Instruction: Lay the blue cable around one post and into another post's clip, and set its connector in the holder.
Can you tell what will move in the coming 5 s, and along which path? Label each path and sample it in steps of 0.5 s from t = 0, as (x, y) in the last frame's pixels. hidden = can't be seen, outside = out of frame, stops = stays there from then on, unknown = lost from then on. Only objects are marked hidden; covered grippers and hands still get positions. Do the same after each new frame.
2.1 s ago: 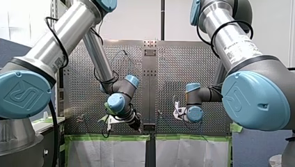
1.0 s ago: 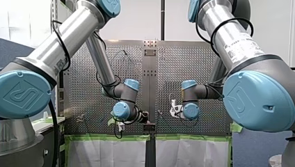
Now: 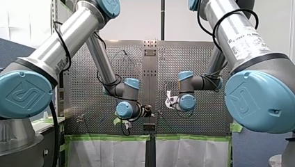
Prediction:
robot's left gripper: (150, 112) (151, 110) (149, 114) (146, 111) (147, 109) (147, 116) (151, 123) (153, 120) (150, 119) stops
robot's right gripper: (181, 103) (176, 100) (173, 100) (174, 99) (178, 100) (183, 109) (184, 107) (186, 108) (189, 113) (191, 112) (194, 113)

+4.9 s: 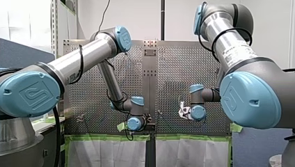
robot's left gripper: (149, 118) (148, 117) (149, 119) (149, 116) (147, 114) (146, 116) (146, 118) (149, 120) (153, 114) (152, 115) (149, 115)
robot's right gripper: (194, 113) (196, 113) (197, 114) (201, 114) (203, 111) (205, 110) stops

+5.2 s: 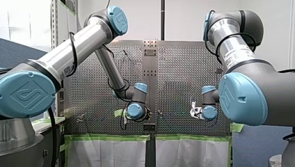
thin blue cable with connector: (135, 95) (134, 94) (133, 94) (133, 94) (131, 94) (130, 94) (128, 93) stops
robot's left gripper: (148, 115) (150, 114) (152, 115) (152, 115) (151, 114) (146, 109) (133, 108) (133, 91) (124, 75) (116, 65) (110, 50)

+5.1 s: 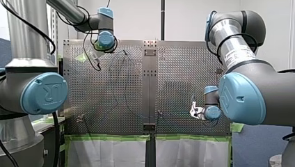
thin blue cable with connector: (126, 93) (126, 93) (126, 93) (126, 93) (126, 93) (126, 93) (126, 93) (127, 93) (129, 93) (132, 93) (137, 93)
robot's left gripper: (109, 49) (106, 56) (107, 52) (114, 52) (119, 57) (116, 56) (116, 59) (115, 60) (114, 62) stops
robot's right gripper: (202, 114) (201, 115) (202, 115) (202, 115) (203, 114) (203, 114) (203, 114) (207, 112) (207, 104) (208, 94) (208, 79)

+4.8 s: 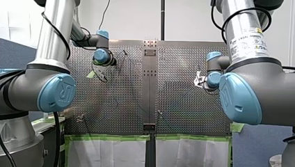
thin blue cable with connector: (134, 93) (142, 92) stops
robot's right gripper: (207, 86) (210, 67) (213, 63) (216, 65) (218, 64) (217, 69) (218, 68) (216, 70) (215, 70) (218, 70) (219, 69)

